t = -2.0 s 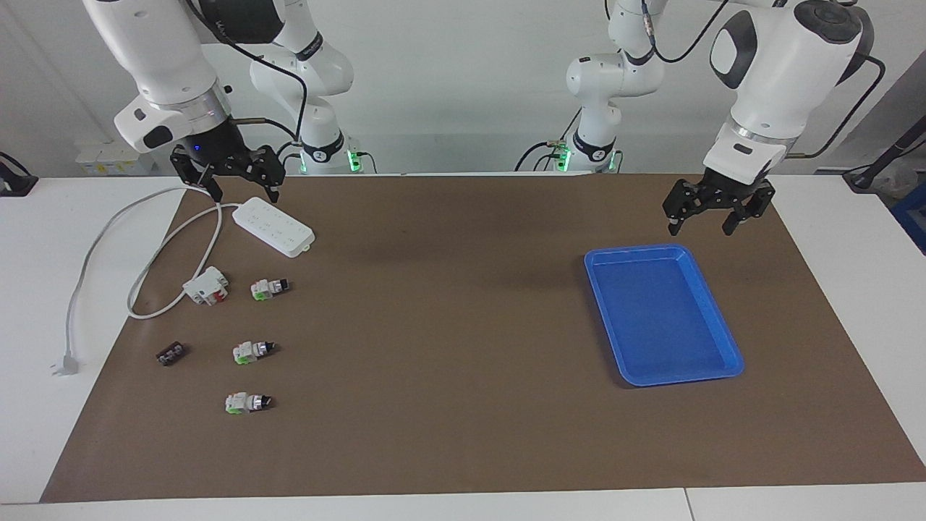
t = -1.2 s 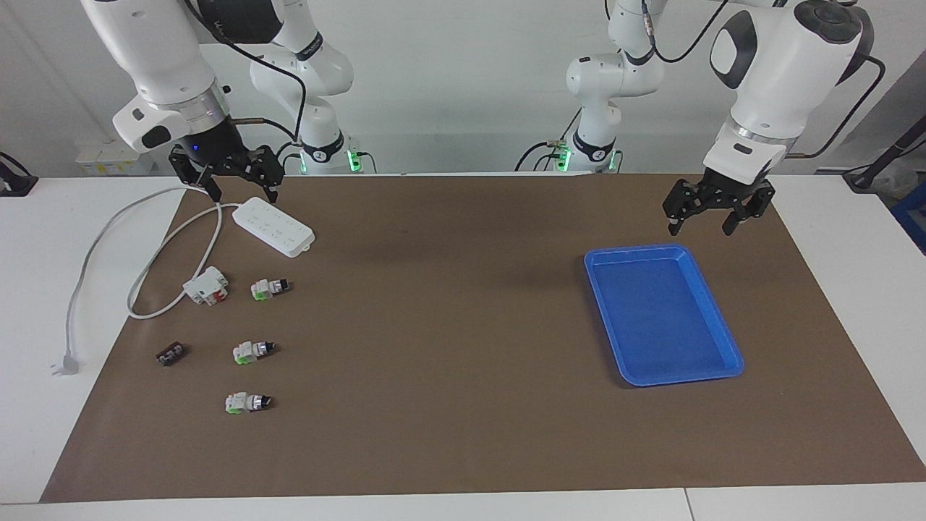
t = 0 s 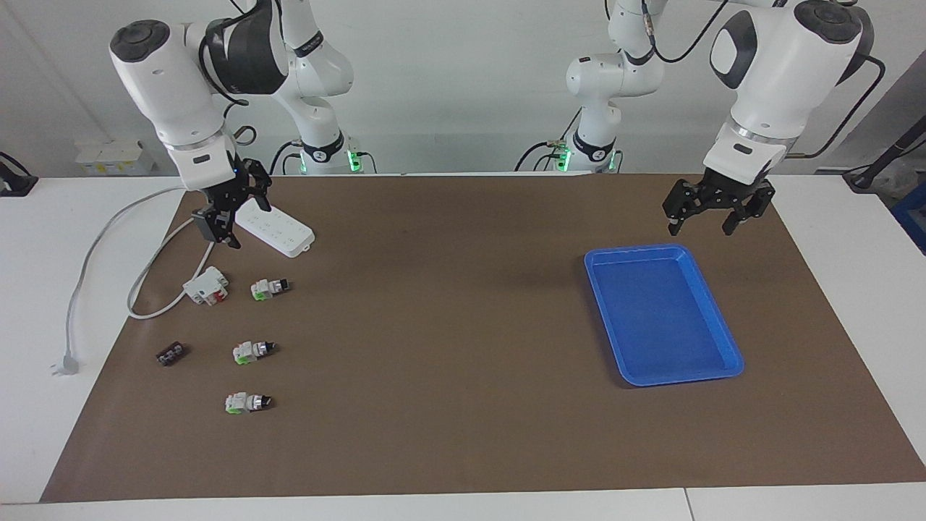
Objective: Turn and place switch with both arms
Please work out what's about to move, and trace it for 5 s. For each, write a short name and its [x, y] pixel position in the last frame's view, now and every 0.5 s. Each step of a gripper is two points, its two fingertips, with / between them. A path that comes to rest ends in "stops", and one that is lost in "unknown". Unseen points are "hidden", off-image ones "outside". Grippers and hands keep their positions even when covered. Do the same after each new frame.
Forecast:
white and green rotary switch: [269, 288] [269, 288] [269, 288] [269, 288] [269, 288] [274, 286] [297, 275] [340, 257] [388, 240] [415, 230] [421, 225]
robot's left gripper: [675, 232]/[725, 231] [674, 232]/[725, 231] [676, 231]/[726, 230] [685, 234]/[736, 236] [680, 235]/[731, 237] [665, 232]/[713, 235] [617, 225]/[657, 236] [541, 226]/[573, 240] [482, 232]/[506, 239] [453, 233]/[467, 236] [443, 228]/[456, 230]
robot's right gripper: [235, 245]/[265, 212] [259, 278]/[264, 242] [258, 295]/[257, 260] [263, 300]/[258, 269] [264, 302]/[259, 274] [267, 297]/[265, 285] [292, 290]/[291, 279] [340, 270]/[340, 259] [390, 255]/[389, 244] [420, 241]/[418, 229] [423, 239]/[422, 227]

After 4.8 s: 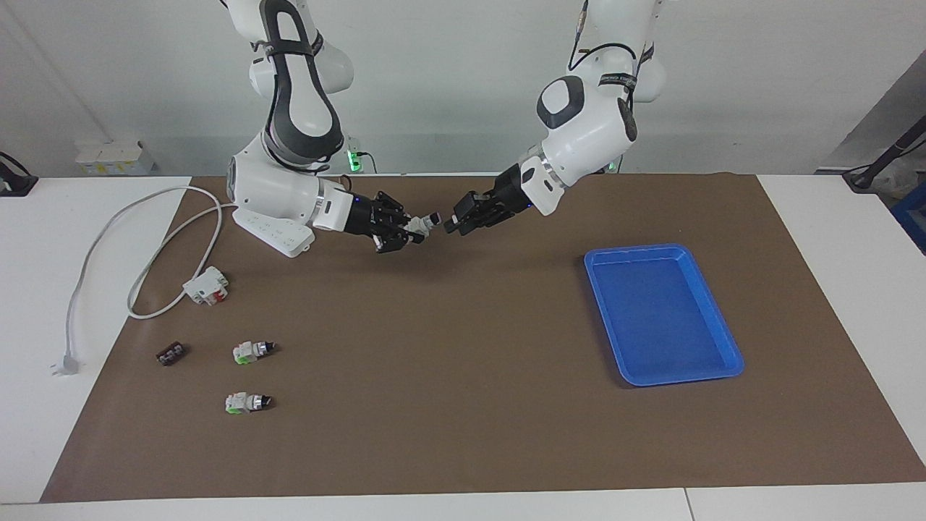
robot's left gripper: [446, 230]/[459, 232] [437, 223]/[448, 224] [436, 222]/[442, 222] [435, 221]/[439, 221] [431, 216]/[438, 217] [430, 214]/[435, 214] [430, 213]/[433, 213] [431, 216]/[434, 217] [433, 218]/[436, 220] [437, 220]/[440, 223] [439, 224]/[442, 228]

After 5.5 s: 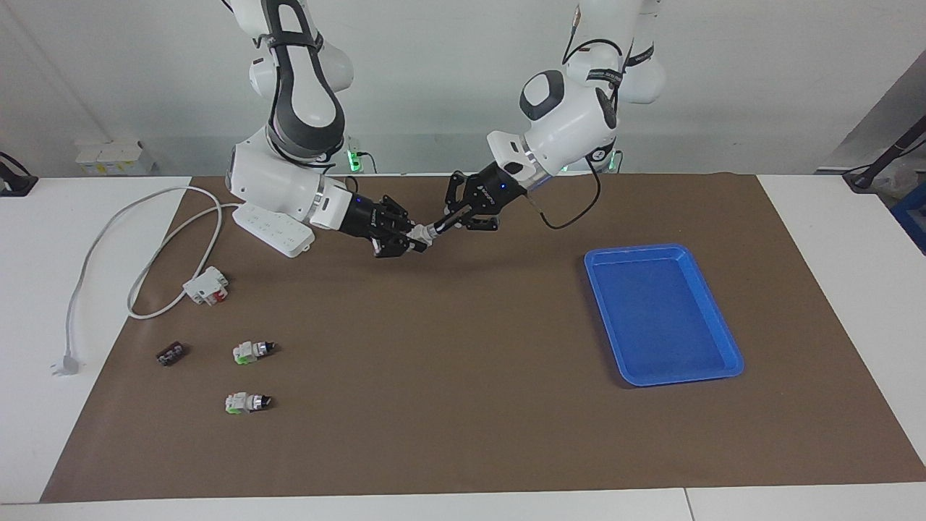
white and green rotary switch: [424, 234] [428, 239] [437, 247] [476, 273] [570, 308] [655, 312] [671, 297] [671, 285] [663, 277] [655, 271] [655, 271]
robot's left gripper: [439, 225]/[443, 229] [439, 225]/[442, 229] [461, 242]/[464, 246] [482, 257]/[486, 260] [587, 295]/[591, 297] [676, 294]/[681, 296] [679, 280]/[684, 281] [679, 272]/[684, 273] [678, 270]/[692, 274] [683, 265]/[704, 270] [695, 255]/[718, 259]
robot's right gripper: [425, 248]/[425, 236] [425, 248]/[425, 236] [417, 254]/[417, 225] [404, 257]/[403, 223] [354, 266]/[356, 231] [291, 269]/[309, 233] [244, 265]/[285, 233] [218, 258]/[275, 238] [209, 244]/[264, 238] [200, 207]/[252, 210] [203, 194]/[255, 198]

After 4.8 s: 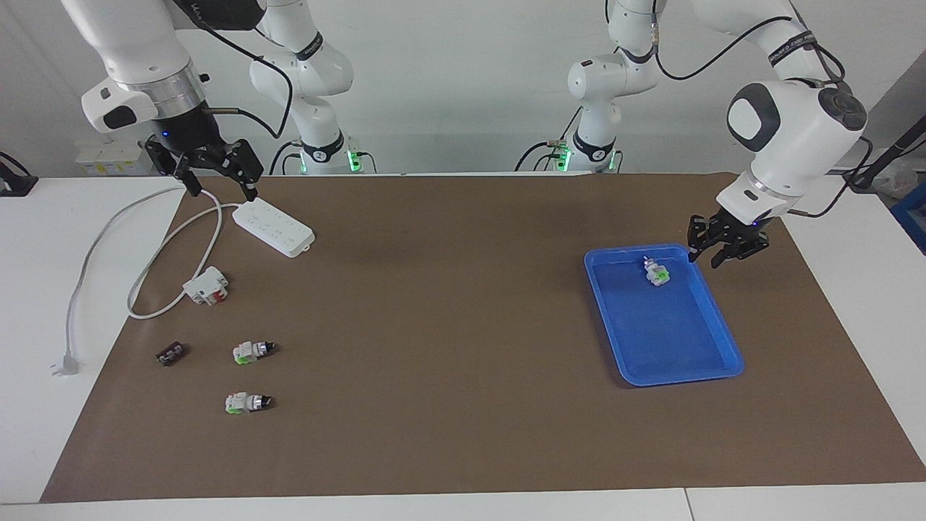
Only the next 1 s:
robot's left gripper: [692, 259]/[714, 264] [681, 241]/[705, 244] [685, 210]/[729, 213]

